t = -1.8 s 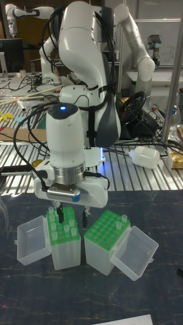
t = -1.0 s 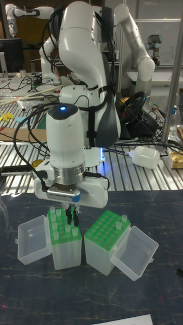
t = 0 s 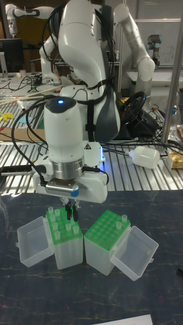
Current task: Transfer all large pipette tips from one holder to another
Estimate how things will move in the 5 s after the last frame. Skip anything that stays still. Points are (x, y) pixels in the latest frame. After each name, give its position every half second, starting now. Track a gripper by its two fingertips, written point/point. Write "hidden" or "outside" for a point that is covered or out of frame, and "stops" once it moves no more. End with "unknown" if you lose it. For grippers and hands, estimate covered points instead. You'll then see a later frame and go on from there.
large translucent pipette tip: (73, 232) (75, 226) (76, 220) (76, 214) (74, 207) (75, 200) (75, 193) (84, 192) (92, 191) (99, 193) (107, 198)
robot gripper: (69, 219)/(76, 220) (70, 213)/(77, 214) (71, 206)/(79, 208) (71, 200)/(79, 202) (70, 192)/(78, 193) (71, 185)/(79, 186) (71, 177)/(79, 178) (80, 176)/(88, 178) (88, 176)/(96, 177) (95, 177)/(103, 179) (103, 182)/(111, 185)

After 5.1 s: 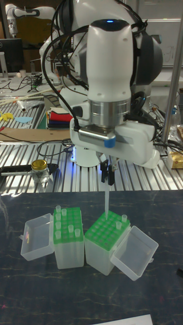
large translucent pipette tip: (107, 198) (110, 203) (113, 207) (113, 210) (113, 212) (112, 214) (112, 216) (111, 218) (112, 224) (112, 229) (110, 237)
robot gripper: (103, 182)/(111, 185) (106, 186)/(114, 189) (109, 190)/(117, 193) (110, 193)/(117, 196) (109, 195)/(116, 198) (108, 197)/(115, 200) (107, 199)/(115, 202) (107, 202)/(115, 205) (108, 208)/(115, 210) (107, 208)/(117, 212) (105, 207)/(118, 213)

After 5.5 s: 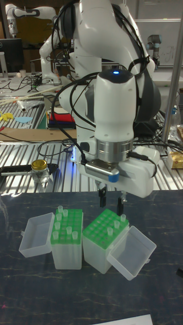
robot gripper: (103, 206)/(120, 214) (100, 205)/(124, 216) (94, 206)/(123, 219) (85, 210)/(115, 222) (79, 211)/(108, 225) (73, 212)/(99, 228) (69, 212)/(92, 229) (70, 214)/(90, 229) (71, 217)/(87, 229) (72, 219)/(85, 229) (74, 221)/(82, 228)

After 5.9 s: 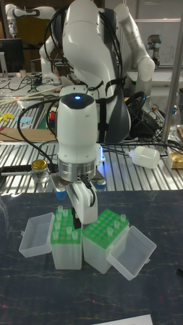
robot gripper: (76, 224)/(78, 228) (77, 227)/(78, 231) (77, 229)/(79, 233) (77, 226)/(79, 236) (76, 220)/(80, 242) (75, 218)/(80, 244) (75, 218)/(78, 246) (75, 220)/(76, 247) (75, 221)/(77, 249) stops

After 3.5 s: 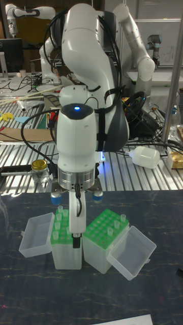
large translucent pipette tip: (75, 248) (75, 248) (75, 248) (75, 248) (75, 248) (75, 248) (75, 248) (75, 248) (75, 245) (74, 242) (74, 239)
robot gripper: (75, 220)/(76, 247) (75, 221)/(77, 249) (75, 222)/(77, 249) (75, 222)/(77, 250) (75, 223)/(77, 250) (74, 224)/(77, 249) (75, 229)/(76, 243) (75, 234)/(76, 239) (74, 230)/(75, 235) (74, 226)/(75, 232) (73, 224)/(74, 229)

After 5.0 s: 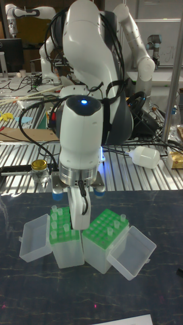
large translucent pipette tip: (74, 239) (75, 234) (77, 229) (78, 221) (79, 214) (85, 213) (90, 212) (95, 210) (99, 213) (103, 217) (105, 220)
robot gripper: (73, 224)/(74, 229) (75, 219)/(77, 224) (78, 214)/(79, 218) (78, 203)/(80, 208) (79, 195)/(81, 200) (84, 193)/(86, 198) (88, 192)/(91, 196) (93, 190)/(96, 195) (97, 193)/(100, 198) (101, 196)/(104, 201) (102, 199)/(106, 204)

